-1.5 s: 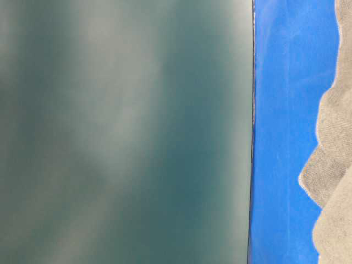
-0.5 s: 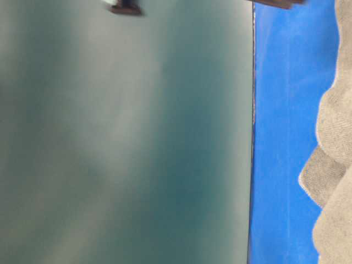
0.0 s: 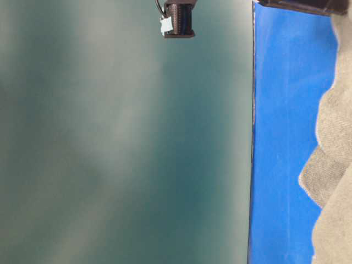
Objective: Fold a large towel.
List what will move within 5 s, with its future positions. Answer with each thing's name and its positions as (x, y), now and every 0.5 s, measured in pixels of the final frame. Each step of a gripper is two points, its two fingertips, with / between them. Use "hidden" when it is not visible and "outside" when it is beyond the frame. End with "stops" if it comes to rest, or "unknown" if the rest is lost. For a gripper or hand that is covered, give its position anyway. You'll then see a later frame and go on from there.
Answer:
large grey-beige towel: (335, 161) (269, 144) (203, 128) (138, 112) (123, 128) (145, 132) (178, 131) (205, 133) (233, 134) (271, 135) (317, 132)

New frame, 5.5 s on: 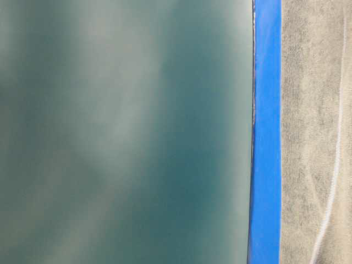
large grey-beige towel: (317, 132) (317, 132) (317, 132) (317, 132) (317, 132) (308, 130) (263, 131) (196, 132) (171, 148) (156, 78) (189, 31)
right gripper: outside outside outside outside outside outside outside outside (85, 23)/(80, 24) (87, 8)/(84, 9) (94, 55)/(91, 58)

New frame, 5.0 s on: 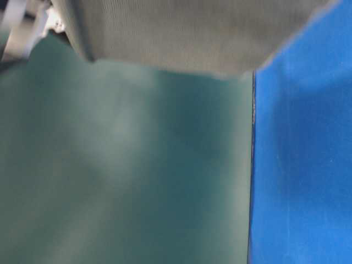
large grey-beige towel: (190, 32) (165, 7) (290, 19) (293, 83) (297, 123) (305, 122) (311, 122) (311, 122) (311, 122) (311, 122) (303, 123)
right gripper: (92, 57)/(89, 59) (131, 21)/(127, 23) outside outside (177, 124)/(174, 128) (145, 73)/(141, 77) (120, 33)/(115, 36) outside (255, 55)/(252, 59) (274, 64)/(272, 70) (267, 64)/(265, 70)
left gripper: outside outside outside outside outside outside (175, 232)/(164, 223) (144, 227)/(133, 223) (233, 199)/(228, 195) (272, 182)/(269, 177) (256, 181)/(253, 175)

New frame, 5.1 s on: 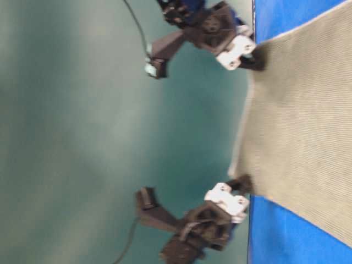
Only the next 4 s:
large grey-beige towel: (301, 123) (270, 120) (277, 119) (328, 122) (328, 119) stops
right gripper: (264, 64)/(262, 70) (196, 54)/(193, 59) (169, 36)/(166, 41) outside outside outside outside outside outside
left gripper: (251, 182)/(248, 175) (196, 189)/(193, 184) (180, 202)/(176, 197) outside outside outside outside outside outside

